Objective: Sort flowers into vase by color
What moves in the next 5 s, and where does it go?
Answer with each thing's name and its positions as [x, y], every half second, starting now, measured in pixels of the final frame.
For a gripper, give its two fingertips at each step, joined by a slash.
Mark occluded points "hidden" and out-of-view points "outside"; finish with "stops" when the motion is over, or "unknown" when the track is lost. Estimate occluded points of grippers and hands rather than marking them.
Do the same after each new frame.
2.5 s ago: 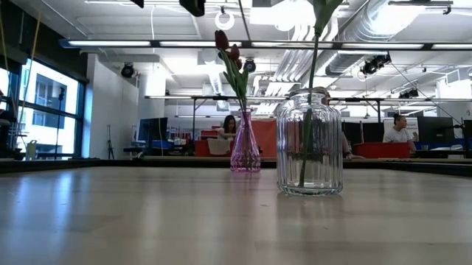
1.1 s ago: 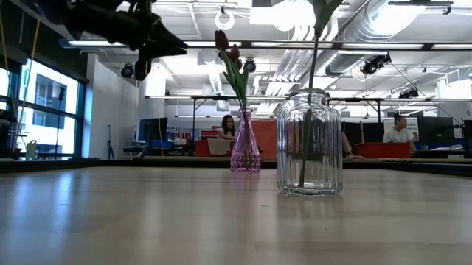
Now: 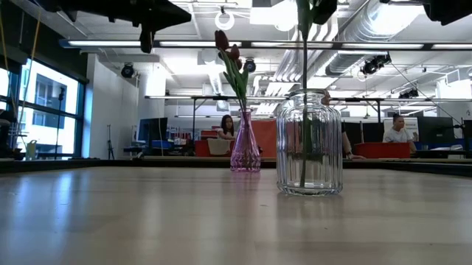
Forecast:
clear ribbed glass vase: [310, 144] [311, 144] [329, 144] [352, 144] stops
green leafy flower stem: [305, 82] [303, 82] [318, 84] [342, 85] stops
green leafy flower stem: [305, 82] [310, 82] [327, 83] [342, 84] [349, 85] [355, 85] stops
robot's left gripper: [191, 19]/[191, 19] [191, 17]/[191, 17] [191, 17]/[191, 17] [191, 20]/[191, 20] [191, 23]/[191, 23] [190, 25]/[190, 25] [189, 23]/[189, 22] [184, 44]/[184, 44] [159, 79]/[159, 79] [151, 80]/[151, 80] [151, 80]/[151, 80]
robot's right gripper: outside outside outside outside/[334, 2] outside/[371, 11] outside outside [325, 49]/[325, 50] [316, 31]/[316, 31] [337, 29]/[337, 29] [354, 35]/[354, 35]

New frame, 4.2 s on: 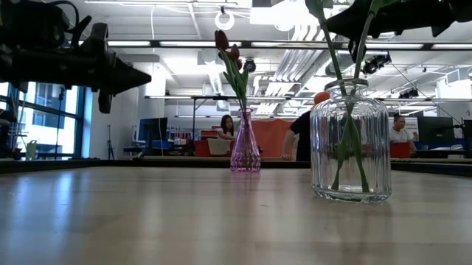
robot's left gripper: [153, 80]/[153, 80] [151, 80]/[151, 80] [151, 80]/[151, 80] [139, 65]/[139, 65] [128, 76]/[128, 76] [127, 74]/[127, 74] [124, 69]/[124, 69] [123, 68]/[123, 68] [123, 68]/[123, 68] [114, 61]/[114, 61] [114, 61]/[114, 61]
robot's right gripper: [322, 26]/[322, 26] [344, 32]/[344, 32] [362, 34]/[362, 34] [364, 53]/[364, 53] [370, 88]/[370, 88] [380, 58]/[380, 58] [383, 53]/[383, 53] [387, 54]/[387, 54] stops

